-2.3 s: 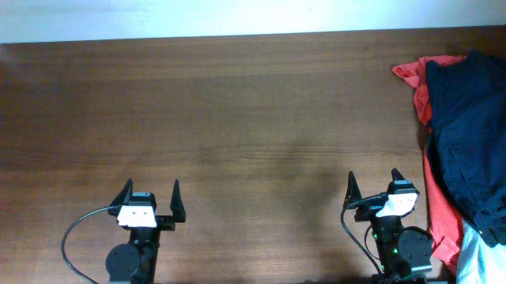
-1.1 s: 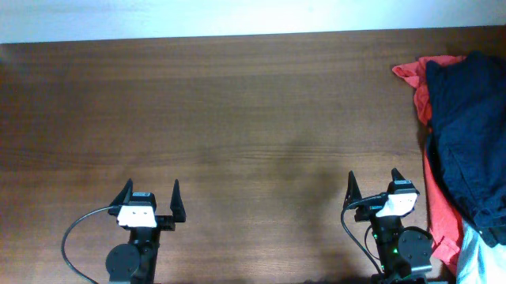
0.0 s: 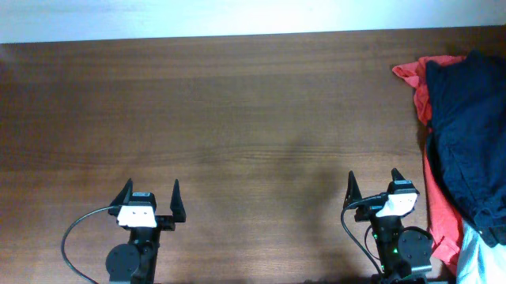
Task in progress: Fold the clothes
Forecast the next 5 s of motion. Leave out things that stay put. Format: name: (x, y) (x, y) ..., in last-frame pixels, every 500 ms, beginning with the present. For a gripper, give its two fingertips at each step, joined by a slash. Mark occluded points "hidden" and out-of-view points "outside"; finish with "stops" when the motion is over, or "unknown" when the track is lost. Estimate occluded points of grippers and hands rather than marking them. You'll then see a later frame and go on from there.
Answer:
robot's right gripper: (351, 172)/(392, 170) (353, 172)/(394, 170) (402, 157)/(454, 162) (415, 118)/(472, 132) (454, 124)/outside (486, 148)/outside (477, 183)/(497, 213) (469, 194)/(485, 220) (472, 199)/(481, 215) (475, 199)/(483, 213) (470, 204)/(475, 214)

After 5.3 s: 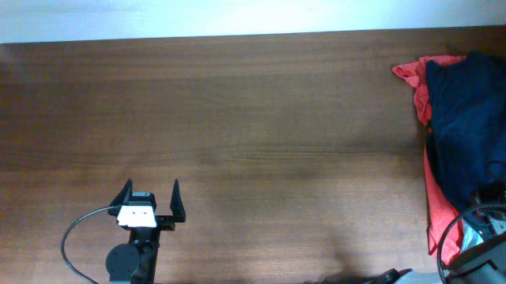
navy blue shorts: (474, 142) (473, 139) (459, 125) (395, 124) (356, 121) (324, 118) stops
robot's left gripper: (132, 181)/(175, 181) (132, 181)/(175, 181) (132, 181)/(175, 181) (132, 181)/(175, 181) (132, 181)/(175, 181) (132, 181)/(175, 181) (132, 181)/(175, 180) (129, 173)/(174, 174) (141, 141)/(186, 152) (185, 94)/(218, 103) (195, 106)/(204, 109)
robot's right gripper: (470, 205)/(470, 206) (466, 154)/(467, 154) (389, 103)/(389, 104) (280, 63)/(280, 64) (214, 66)/(235, 72) (224, 53)/(255, 57) (363, 59)/(402, 70) (414, 72)/(453, 91) stops

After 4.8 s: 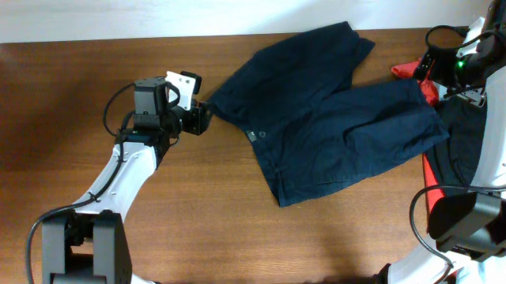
navy blue shorts: (324, 118) (324, 118) (324, 118) (324, 118) (324, 118) (324, 118) (309, 112) (300, 109) stops
robot's left gripper: (198, 103)/(213, 107) (191, 111)/(204, 116) (194, 106)/(206, 112) (201, 102)/(212, 108) (207, 102)/(212, 105) (209, 95)/(210, 95) (195, 73)/(196, 73) (171, 43)/(195, 52) (135, 43)/(172, 51) (165, 105)/(199, 104) (207, 109)/(234, 111)

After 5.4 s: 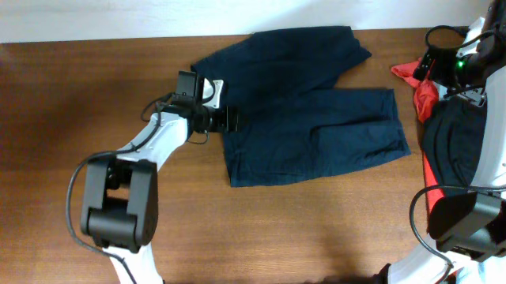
robot's left gripper: (223, 120)/(247, 119) (228, 124)/(251, 121) (225, 129)/(249, 126) (229, 129)/(253, 126) (236, 128)/(252, 125) (237, 127)/(238, 127) (234, 129)/(234, 129) (219, 129)/(227, 127) (212, 123)/(228, 120) (223, 124)/(237, 121) (231, 119)/(238, 118)

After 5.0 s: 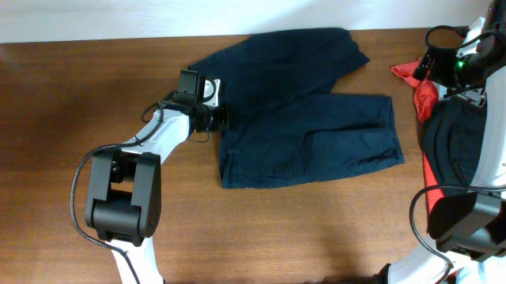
navy blue shorts: (293, 111) (293, 111) (289, 113) (289, 113) (289, 113) (287, 115) (280, 121) (275, 125) stops
robot's left gripper: (231, 119)/(238, 118) (224, 123)/(224, 123) (207, 131)/(227, 125) (196, 161)/(222, 155) (209, 178)/(235, 179) (211, 183)/(233, 185) (212, 188)/(212, 188) (178, 191)/(193, 191) (175, 140)/(204, 140) (194, 108)/(213, 107) (201, 109)/(219, 108)

